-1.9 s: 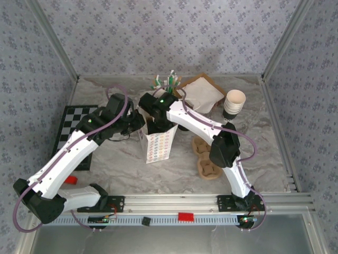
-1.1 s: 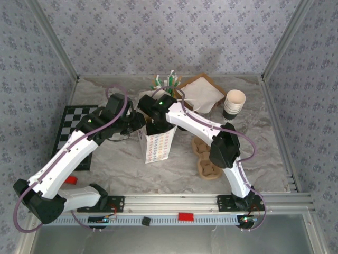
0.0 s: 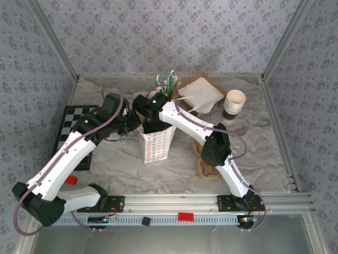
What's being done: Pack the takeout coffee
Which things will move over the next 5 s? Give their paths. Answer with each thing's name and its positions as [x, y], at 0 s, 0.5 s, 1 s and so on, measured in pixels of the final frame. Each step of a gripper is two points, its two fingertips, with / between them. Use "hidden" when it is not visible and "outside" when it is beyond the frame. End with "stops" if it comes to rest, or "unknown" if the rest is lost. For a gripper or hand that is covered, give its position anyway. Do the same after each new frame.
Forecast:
robot's right gripper: [149, 140]/[166, 135] [148, 140]/[167, 134] [149, 140]/[168, 134] [149, 140]/[168, 134] [151, 140]/[170, 134] [152, 138]/[169, 133] [153, 138]/[173, 132] stops

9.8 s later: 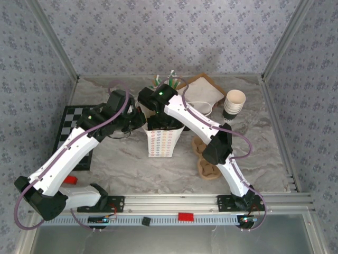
robot's right gripper: [155, 134]/[175, 131] [155, 133]/[176, 130] [156, 133]/[176, 130] [156, 132]/[176, 130] [157, 132]/[176, 129] [157, 130]/[177, 129] [159, 131]/[180, 132] [153, 133]/[174, 136] [148, 136]/[169, 139] stops

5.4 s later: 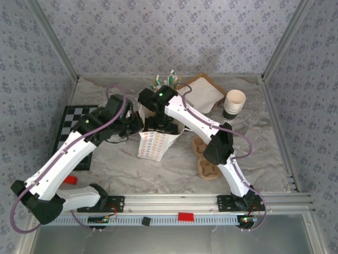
robot's left gripper: [141, 125]/[141, 125] [141, 125]/[141, 125] [141, 125]/[141, 125] [136, 126]/[144, 122] [136, 123]/[141, 120] [140, 120]/[141, 120] [137, 127]/[137, 127] [136, 130]/[136, 130] [130, 126]/[133, 124] [138, 121]/[144, 119] [138, 124]/[139, 123]
robot's right gripper: [149, 136]/[169, 139] [150, 135]/[170, 138] [151, 134]/[172, 136] [150, 136]/[171, 136] [150, 136]/[171, 135] [150, 136]/[171, 135] [150, 135]/[171, 133] stops

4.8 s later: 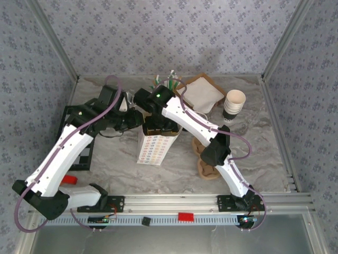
robot's left gripper: [138, 122]/[142, 121] [137, 124]/[137, 124] [136, 126]/[136, 126] [136, 126]/[136, 126] [136, 126]/[136, 126] [135, 126]/[135, 126] [134, 126]/[134, 126] [132, 127]/[135, 126] [127, 126]/[134, 123] [117, 114]/[126, 111] [118, 104]/[127, 101]
robot's right gripper: [150, 135]/[170, 133] [147, 132]/[169, 131] [147, 132]/[168, 131] [147, 132]/[168, 131] [147, 132]/[168, 131] [147, 130]/[167, 129] [149, 126]/[167, 126] [153, 123]/[170, 123] [156, 119]/[172, 119] [175, 90]/[189, 94] [181, 83]/[192, 86]

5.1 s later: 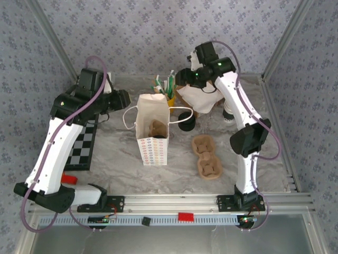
brown sugar stick packet: [174, 86] [174, 86] [173, 85] [176, 75] [176, 76] [173, 93] [170, 106] hidden hidden hidden hidden
robot's left gripper: [117, 102]/[126, 99] [113, 97]/[122, 93] [112, 96]/[121, 93] [111, 97]/[120, 94] [106, 111]/[115, 108] [106, 116]/[115, 113] [112, 110]/[121, 107] [118, 100]/[127, 96] [113, 98]/[123, 94] stops
robot's right gripper: [177, 83]/[188, 84] [169, 83]/[176, 82] [171, 82]/[172, 82] [179, 66]/[179, 66] [177, 73]/[177, 73] [162, 101]/[165, 99] [170, 87]/[181, 84] [194, 95]/[204, 95] [185, 100]/[194, 97] [187, 102]/[192, 100] [188, 100]/[192, 99]

